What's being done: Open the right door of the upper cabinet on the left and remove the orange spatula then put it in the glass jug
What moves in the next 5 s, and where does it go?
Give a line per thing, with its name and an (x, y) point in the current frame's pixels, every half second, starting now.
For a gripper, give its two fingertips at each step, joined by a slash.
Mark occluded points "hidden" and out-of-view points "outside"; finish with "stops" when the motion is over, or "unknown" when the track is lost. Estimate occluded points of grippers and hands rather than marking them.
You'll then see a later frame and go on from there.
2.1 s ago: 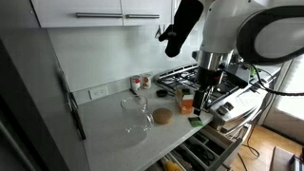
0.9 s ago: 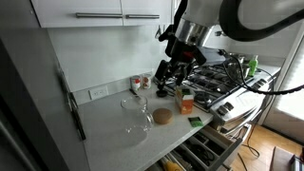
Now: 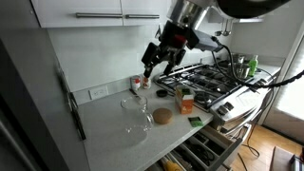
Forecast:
white cabinet door: (147, 12) (147, 12) (147, 12) (147, 12) (147, 12) (147, 12) (147, 12) (147, 12) (150, 12) (153, 12) (158, 12)
gripper: (165, 75)/(148, 77) (148, 46)/(127, 40) (145, 43)/(125, 37) (153, 37)/(135, 28) (158, 29)/(143, 16) (151, 25)/(138, 10) (146, 29)/(135, 13) (147, 33)/(136, 19) (154, 32)/(141, 19) (160, 31)/(146, 19) (174, 32)/(158, 21)

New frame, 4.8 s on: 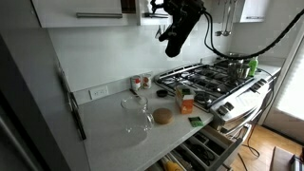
white cabinet door: (154, 12) (165, 12) (171, 12) (175, 12) stops
gripper: (167, 31)/(152, 19) (184, 31)/(168, 21) (197, 29)/(181, 19) (190, 30)/(177, 20) (190, 24)/(178, 11) (189, 20)/(177, 7) (194, 17)/(181, 7) (200, 13)/(186, 8) (204, 11)/(189, 10) (200, 0)/outside outside

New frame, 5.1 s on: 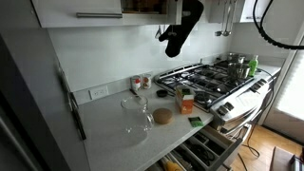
white cabinet door: (175, 12) (176, 12) (182, 12) (186, 12) (190, 11) (192, 11) stops
gripper: outside outside outside/(186, 5) outside/(199, 7) (223, 2)/(200, 8) (222, 2)/(199, 8) outside/(196, 4) outside (203, 1)/outside (182, 14)/(162, 7) (170, 18)/(156, 6)

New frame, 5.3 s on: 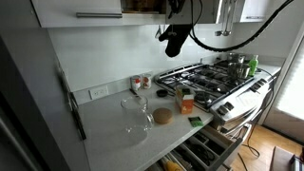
gripper: (169, 18)/(156, 6) (161, 17)/(151, 3) (159, 21)/(149, 8) (156, 23)/(148, 10) (154, 26)/(148, 13) (153, 24)/(149, 15) (153, 19)/(151, 14) (153, 14)/(152, 12) (154, 10)/(153, 8) (155, 6)/(154, 5) outside

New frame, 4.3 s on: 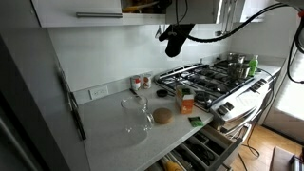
orange spatula: (139, 7) hidden hidden hidden hidden (145, 6) (148, 17) (150, 29) (148, 48) (145, 60) (143, 67)
gripper: (155, 8)/(154, 6) (158, 0)/outside outside outside outside (165, 0)/outside (162, 16)/(160, 14) (161, 18)/(159, 16) (155, 39)/(153, 38) (151, 48)/(148, 48) (146, 56)/(143, 56)

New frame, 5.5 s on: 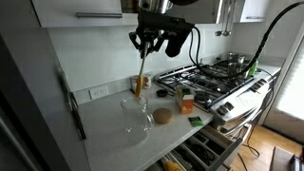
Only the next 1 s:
orange spatula: (142, 70) (138, 76) (136, 111)
gripper: (145, 57)/(142, 57) (141, 60)/(138, 60) (146, 55)/(131, 55)

